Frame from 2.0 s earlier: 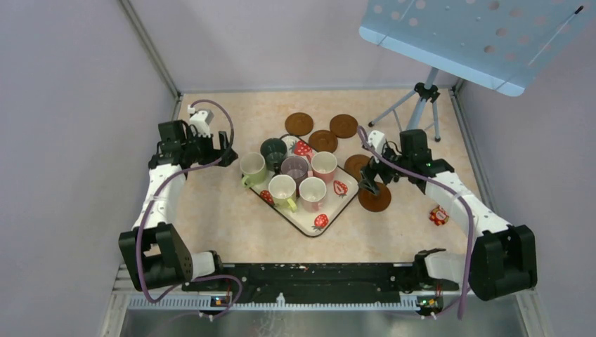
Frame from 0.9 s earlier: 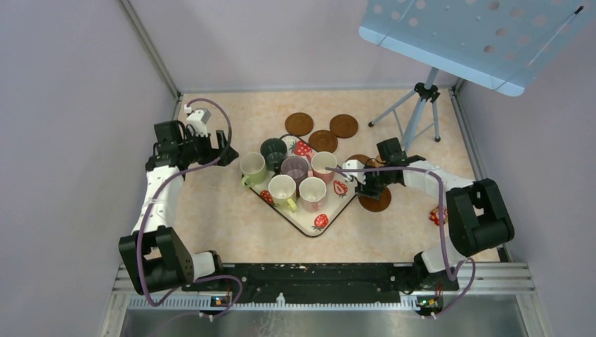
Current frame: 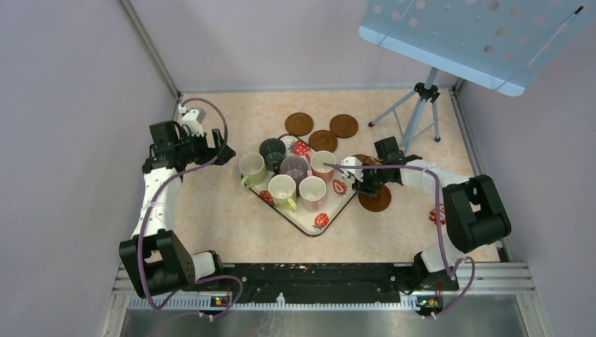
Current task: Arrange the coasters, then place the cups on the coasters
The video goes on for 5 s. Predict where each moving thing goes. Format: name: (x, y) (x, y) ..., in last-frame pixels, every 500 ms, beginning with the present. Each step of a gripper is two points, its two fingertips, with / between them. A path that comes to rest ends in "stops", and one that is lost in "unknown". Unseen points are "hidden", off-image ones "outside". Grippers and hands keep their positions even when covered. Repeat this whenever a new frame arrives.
white strawberry-print tray: (301, 185) (301, 185) (301, 185) (301, 185) (301, 185) (288, 187) (276, 189) stops
light green mug: (252, 168) (252, 168) (252, 168) (252, 168) (252, 168) (240, 168) (230, 165) stops
dark green mug: (274, 153) (274, 153) (274, 153) (274, 153) (274, 153) (262, 153) (254, 153) stops
mauve mug: (294, 169) (294, 169) (294, 169) (294, 169) (294, 169) (282, 171) (270, 172) (267, 172) hidden (267, 172) (267, 172)
pale yellow mug: (283, 191) (283, 191) (283, 191) (283, 191) (283, 191) (268, 191) (253, 192) stops
pale pink mug: (313, 193) (313, 193) (313, 193) (313, 193) (313, 193) (298, 194) (281, 198) stops
salmon pink mug: (323, 167) (323, 167) (323, 167) (323, 167) (323, 167) (311, 168) (298, 173) stops
glossy dark brown round coaster: (374, 196) (374, 196) (374, 196) (374, 196) (372, 197) (361, 199) (349, 203) stops
robot's left gripper: (214, 151)/(234, 152) (213, 151)/(234, 152) (213, 151)/(233, 152) (213, 151)/(233, 152) (212, 151)/(232, 152) (211, 147)/(231, 148) (211, 132)/(231, 140) (289, 150)/(298, 176) (329, 181)/(326, 208) (335, 188)/(330, 212) (332, 190)/(327, 212)
robot's right gripper: (357, 193)/(358, 181) (357, 193)/(357, 180) (361, 196)/(360, 181) (362, 197)/(364, 183) (357, 195)/(358, 183) (346, 196)/(346, 185) (332, 203)/(331, 192) (341, 192)/(344, 176) (362, 181)/(371, 169) (366, 174)/(376, 165) (365, 175)/(374, 166)

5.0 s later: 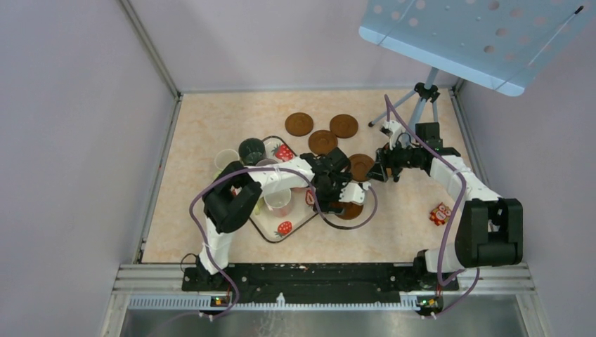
white strawberry-print tray: (274, 189) (259, 184) (238, 178) (214, 171) (208, 170) (203, 173) stops
light green mug: (228, 165) (215, 159) (198, 150) (178, 140) (176, 136) stops
dark green mug: (252, 153) (241, 148) (224, 141) (205, 134) stops
mauve mug: (267, 172) (253, 168) (233, 162) (210, 155) (204, 155) (199, 156) stops
pale yellow mug: (250, 192) hidden hidden (186, 168) (177, 165) (171, 163) stops
pale pink mug: (278, 198) (263, 195) (237, 189) (206, 183) (195, 182) (186, 182) stops
salmon pink mug: (296, 174) (282, 171) (260, 169) (234, 167) (226, 168) (217, 171) (217, 171) hidden hidden (217, 171) hidden
robot's left gripper: (332, 190)/(327, 212) (320, 191)/(313, 211) (287, 189)/(278, 207) (266, 186)/(256, 204) (256, 191)/(244, 211) (244, 199)/(234, 221) (268, 169)/(268, 193) (294, 127)/(305, 144) (296, 116)/(309, 129) (291, 121)/(300, 129) (284, 134)/(292, 141)
robot's right gripper: (365, 175)/(374, 166) (365, 176)/(374, 167) (365, 176)/(373, 167) (365, 177)/(373, 168) (365, 178)/(373, 168) (366, 180)/(374, 171) (357, 170)/(367, 161) (341, 140)/(352, 133) (338, 139)/(348, 134) (338, 140)/(346, 135) (343, 153)/(349, 149)

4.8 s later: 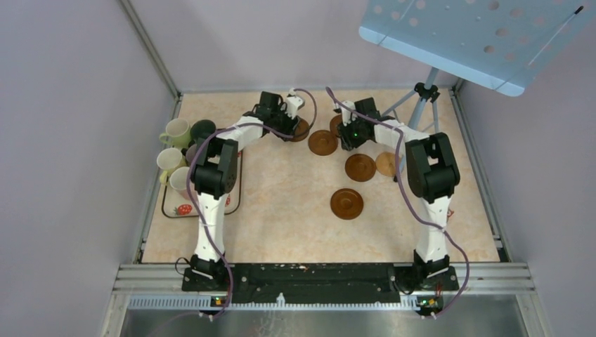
dark brown round coaster: (295, 129) (293, 137) (293, 137) (290, 137) (288, 137) (288, 137) (288, 137) (284, 131) (279, 127) stops
dark brown round coaster: (322, 142) (322, 142) (322, 142) (322, 143) (321, 157) (326, 171) stops
robot's left gripper: (286, 129)/(294, 136) (284, 136)/(293, 144) (283, 133)/(293, 140) (282, 131)/(293, 138) (279, 131)/(291, 137) (280, 131)/(292, 137) (281, 129)/(293, 136) (284, 121)/(294, 127) (286, 118)/(297, 125) (266, 113)/(281, 119) (260, 116)/(276, 122)
robot's right gripper: (342, 148)/(348, 144) (339, 155)/(345, 150) (320, 138)/(330, 131) (322, 145)/(328, 140) (327, 161)/(331, 156) (328, 185)/(332, 179) (335, 128)/(342, 123) (336, 139)/(343, 134) (328, 140)/(334, 135) (339, 127)/(347, 123) (350, 124)/(360, 121)

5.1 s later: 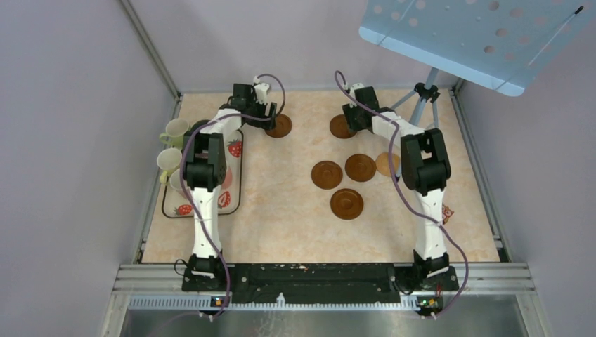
dark brown round coaster: (327, 174) (327, 174) (327, 174) (327, 174) (327, 174) (327, 174) (327, 174) (326, 174) (322, 174) (294, 166) (289, 165)
dark brown round coaster: (359, 168) (359, 168) (359, 168) (359, 168) (359, 168) (359, 168) (359, 168) (359, 168) (358, 169) (347, 169) (345, 168)
robot's left gripper: (258, 121)/(275, 126) (263, 121)/(275, 125) (275, 123)/(283, 126) (279, 124)/(288, 128) (273, 122)/(288, 128) (293, 142)/(306, 152) (308, 153)/(320, 166) (314, 160)/(325, 175) (310, 161)/(318, 172) (281, 156)/(290, 165) (276, 156)/(285, 164)
robot's right gripper: (349, 127)/(359, 123) (345, 126)/(354, 123) (341, 123)/(350, 121) (340, 123)/(349, 121) (337, 116)/(350, 112) (346, 143)/(358, 136) (357, 163)/(368, 155) (361, 165)/(371, 158) (358, 164)/(366, 158) (345, 163)/(353, 157) (340, 158)/(349, 153)

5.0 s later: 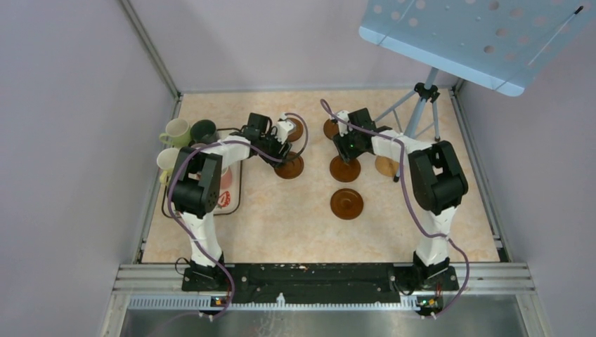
light tan round coaster: (389, 165) (389, 165) (389, 165) (389, 165) (389, 165) (389, 165) (389, 165) (389, 165) (389, 165) (389, 165) (380, 173)
robot's left gripper: (276, 156)/(285, 164) (276, 155)/(285, 164) (275, 156)/(286, 165) (276, 156)/(286, 165) (279, 157)/(288, 166) (280, 157)/(290, 165) (279, 146)/(293, 158) (317, 166)/(324, 184) (338, 183)/(341, 205) (343, 188)/(346, 208) (336, 191)/(337, 211)
robot's right gripper: (340, 158)/(349, 153) (338, 161)/(350, 153) (350, 168)/(362, 159) (348, 164)/(356, 159) (343, 158)/(351, 154) (342, 158)/(351, 154) (341, 155)/(354, 149) (369, 160)/(382, 153) (372, 170)/(384, 164) (370, 171)/(380, 166) (364, 181)/(372, 177)

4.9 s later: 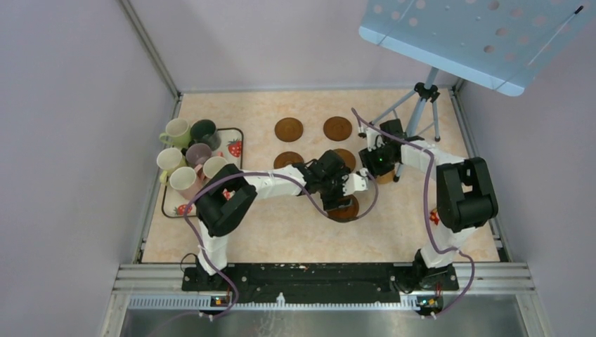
glossy dark brown round coaster: (343, 207) (315, 215) (307, 217) (307, 217) (304, 217) (294, 215) (289, 216) stops
light tan round coaster: (383, 170) (370, 184) (364, 191) (360, 195) (354, 200) (345, 205) (340, 208) (339, 212) (340, 218) stops
robot's left gripper: (339, 189)/(341, 209) (311, 197)/(312, 215) (286, 193)/(290, 212) (298, 192)/(303, 212) (301, 198)/(304, 215) (284, 197)/(288, 212) (287, 204)/(289, 218) (290, 204)/(292, 218) (292, 193)/(297, 214) (269, 155)/(281, 175) (199, 138)/(220, 151)
robot's right gripper: (365, 179)/(374, 175) (356, 196)/(363, 190) (347, 211)/(353, 202) (361, 192)/(369, 183) (360, 196)/(366, 189) (349, 202)/(353, 195) (344, 205)/(348, 197) (344, 208)/(348, 200) (346, 215)/(353, 201) (344, 184)/(356, 170) (343, 186)/(354, 174)

